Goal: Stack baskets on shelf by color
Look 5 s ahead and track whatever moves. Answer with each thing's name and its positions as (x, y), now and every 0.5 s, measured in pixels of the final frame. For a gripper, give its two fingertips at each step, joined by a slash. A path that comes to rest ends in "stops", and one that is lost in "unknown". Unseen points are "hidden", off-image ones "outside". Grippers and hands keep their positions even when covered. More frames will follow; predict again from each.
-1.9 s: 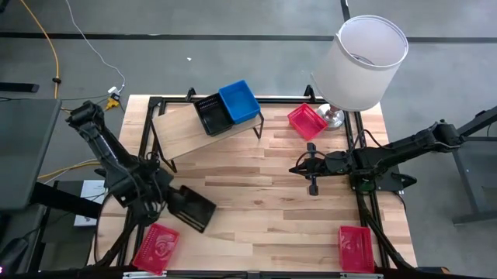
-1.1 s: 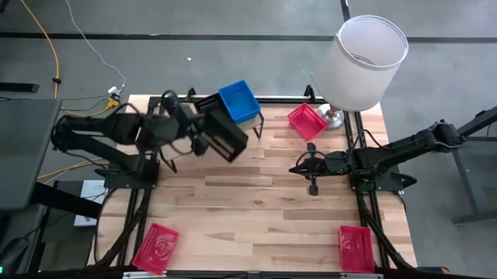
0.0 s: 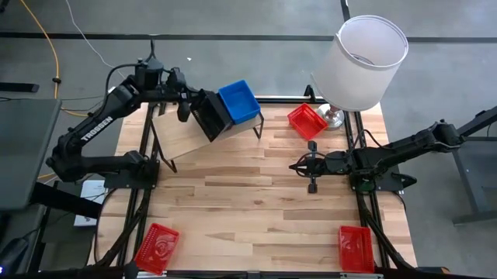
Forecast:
robot's left gripper: (203, 94)/(203, 94) (197, 86)/(197, 86) (194, 89)/(194, 89) (193, 92)/(193, 92) (193, 91)/(194, 93) (197, 91)/(199, 96) (218, 123)/(219, 129) (224, 159)/(225, 168) (223, 176)/(222, 185) stops
robot's right gripper: (289, 167)/(289, 167) (289, 168)/(289, 168) (289, 168)/(289, 168) (289, 168)/(289, 168) (289, 168)/(289, 168) (289, 168)/(289, 168) (287, 166)/(287, 166) (287, 167)/(287, 167) (285, 168)/(285, 168) (298, 148)/(300, 147) (304, 134)/(311, 132)

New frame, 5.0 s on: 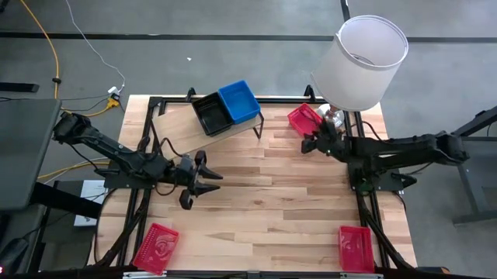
red plastic basket: (308, 122) (308, 122) (308, 125) (296, 145) (296, 146) (296, 145) (296, 145) (296, 146) (285, 162) (265, 178) (244, 181)
robot's left gripper: (222, 178)/(220, 187) (222, 177)/(220, 186) (222, 177)/(220, 186) (222, 177)/(220, 186) (222, 177)/(220, 186) (222, 177)/(220, 186) (222, 177)/(220, 186) (222, 177)/(220, 186) (210, 188)/(205, 196) (202, 185)/(198, 195) (190, 201)/(184, 211)
robot's right gripper: (304, 134)/(311, 132) (309, 125)/(311, 124) (303, 136)/(303, 136) (286, 162)/(286, 162) (282, 147)/(282, 147) (290, 138)/(294, 131) (292, 135)/(294, 126) (293, 133)/(295, 126) (289, 136)/(289, 135) (270, 163)/(270, 163) (230, 166)/(230, 166)

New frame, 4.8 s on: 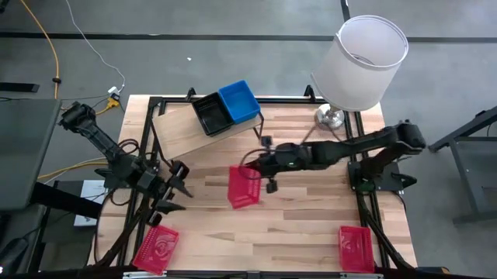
red plastic basket: (245, 186) (243, 173) (240, 159) (238, 157) (235, 158) (230, 157) (216, 146) (202, 135) (187, 125) (172, 117) (181, 128)
robot's left gripper: (192, 197)/(187, 208) (206, 183)/(205, 193) (220, 160)/(226, 171) (214, 147)/(226, 157) (213, 147)/(223, 154) (217, 150)/(218, 150) (215, 152)/(215, 152) (191, 125)/(191, 125) (183, 115)/(183, 115) (167, 112)/(167, 112) (168, 115)/(168, 115)
robot's right gripper: (247, 166)/(247, 166) (229, 163)/(229, 163) (244, 146)/(244, 146) (245, 140)/(245, 140) (241, 150)/(241, 150) (239, 152)/(240, 150) (248, 155)/(253, 142) (277, 151)/(285, 138) (291, 141)/(299, 130) (299, 141)/(308, 130) (302, 139)/(311, 129)

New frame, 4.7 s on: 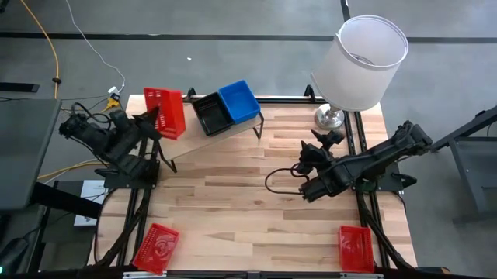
red plastic basket: (165, 113) (192, 138) (221, 156) (229, 139) (197, 134) (191, 131) (186, 127) stops
robot's left gripper: (159, 107)/(159, 107) (176, 122)/(176, 122) (216, 144)/(216, 144) (218, 131)/(218, 131) (180, 132)/(180, 132) (170, 134)/(170, 134) (173, 130)/(173, 130) (171, 129)/(174, 129) (166, 127)/(173, 125) (196, 125)/(201, 128) (222, 191)/(219, 203)

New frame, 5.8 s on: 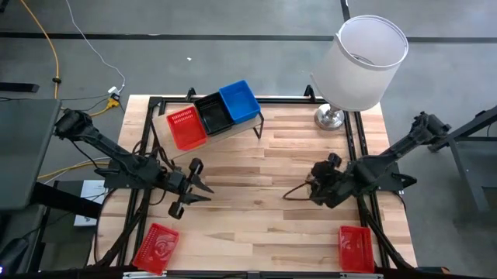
red plastic basket: (356, 249) (356, 249) (356, 249) (356, 249) (355, 248) (354, 246) (346, 241) (332, 228) (280, 187) (229, 147) (197, 122)
robot's left gripper: (214, 193)/(211, 199) (214, 193)/(212, 198) (215, 190)/(213, 196) (214, 190)/(212, 195) (215, 188)/(213, 194) (215, 188)/(213, 194) (215, 188)/(213, 194) (212, 188)/(209, 194) (179, 216)/(175, 222) (175, 219)/(171, 226) (179, 215)/(175, 222)
robot's right gripper: (305, 180)/(310, 169) (332, 215)/(340, 206) (346, 236)/(357, 229) (335, 244)/(346, 237) (332, 246)/(341, 238) (334, 245)/(345, 239) (332, 244)/(341, 237) (320, 234)/(321, 233) (255, 208)/(256, 208) (210, 149)/(210, 149) (196, 129)/(196, 129)

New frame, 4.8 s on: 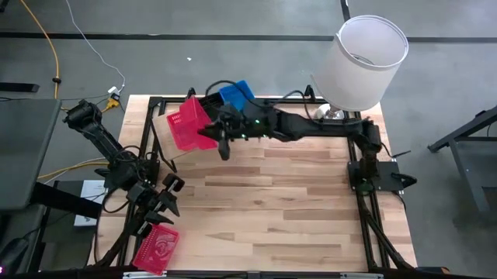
red plastic basket: (198, 122) (195, 120) (193, 123) (190, 124) (178, 135) (178, 134) stops
robot's left gripper: (178, 217)/(174, 224) (179, 215)/(175, 222) (179, 215)/(176, 222) (179, 215)/(176, 222) (179, 215)/(176, 222) (180, 216)/(176, 222) (203, 206)/(200, 213) (220, 177)/(222, 182) (196, 143)/(202, 150) (184, 134)/(193, 142) (183, 131)/(192, 138)
robot's right gripper: (199, 132)/(199, 132) (195, 128)/(195, 128) (195, 131)/(195, 131) (195, 133)/(195, 131) (194, 131)/(197, 125) (214, 130)/(216, 122) (258, 152)/(259, 143) (286, 154)/(289, 146) (290, 168)/(291, 161) stops

